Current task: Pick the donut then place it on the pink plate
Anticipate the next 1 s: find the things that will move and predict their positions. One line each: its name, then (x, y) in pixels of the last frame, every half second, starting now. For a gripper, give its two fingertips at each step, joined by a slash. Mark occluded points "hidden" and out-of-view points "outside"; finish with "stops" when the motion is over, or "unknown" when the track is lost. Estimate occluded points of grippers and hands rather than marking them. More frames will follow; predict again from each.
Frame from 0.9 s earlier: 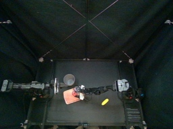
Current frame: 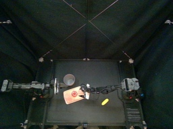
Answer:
right gripper: (79, 89)/(79, 96) (91, 85)/(90, 92) (98, 83)/(98, 90)

